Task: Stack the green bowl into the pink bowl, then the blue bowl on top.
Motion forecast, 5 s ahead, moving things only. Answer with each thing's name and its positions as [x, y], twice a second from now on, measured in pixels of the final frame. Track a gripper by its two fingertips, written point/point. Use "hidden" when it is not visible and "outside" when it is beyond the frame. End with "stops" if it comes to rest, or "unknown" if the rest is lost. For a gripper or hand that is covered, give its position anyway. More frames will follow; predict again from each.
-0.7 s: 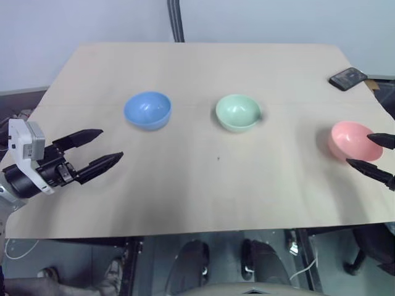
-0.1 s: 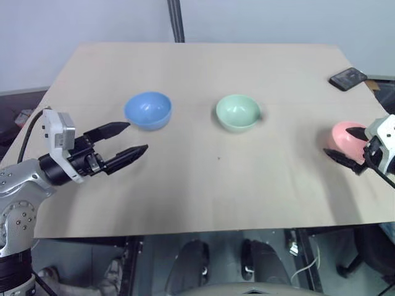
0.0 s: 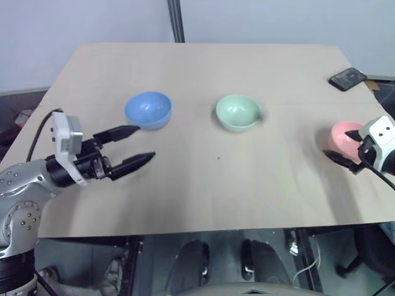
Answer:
pink bowl: [355, 142] [317, 144] [279, 147] [248, 149] [246, 149] [245, 149] [242, 149] [242, 149] [247, 149] stops
green bowl: [238, 113] [238, 113] [238, 113] [237, 113] [233, 112] [231, 109] [230, 103] [235, 123] [242, 140] [249, 146] [249, 146]
blue bowl: [147, 110] [146, 111] [145, 111] [144, 112] [143, 112] [140, 112] [138, 113] [138, 113] [144, 111] stops
left gripper: [140, 128]/[156, 153] [143, 130]/[158, 157] [147, 132]/[161, 160] [149, 133]/[163, 162] [148, 132]/[164, 161] [145, 140]/[164, 168] [147, 134]/[167, 162] [159, 119]/[177, 143] [145, 115]/[166, 127] [136, 111]/[157, 116] [143, 105]/[156, 115]
right gripper: [344, 133]/[322, 150] [306, 143]/[290, 160] [268, 153]/[258, 170] [235, 149]/[229, 165] [223, 102]/[215, 116] [213, 112]/[206, 122] [219, 114]/[215, 118] [226, 140]/[223, 146] [232, 121]/[222, 143] [243, 106]/[228, 136] [251, 107]/[234, 135]

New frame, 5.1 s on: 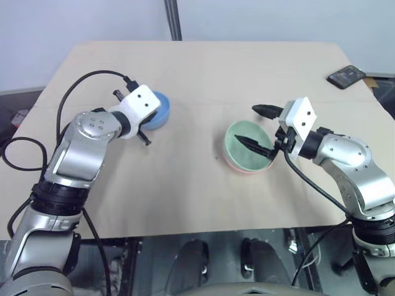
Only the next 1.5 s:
blue bowl: [146, 110] [145, 108] [178, 89] [235, 93]
left gripper: [144, 105]/[156, 113] [149, 116]/[156, 122] [183, 110]/[188, 115] [231, 119]/[234, 124]
right gripper: [251, 107]/[234, 135] [252, 109]/[235, 136] [263, 108]/[244, 134] [297, 128]/[274, 150]

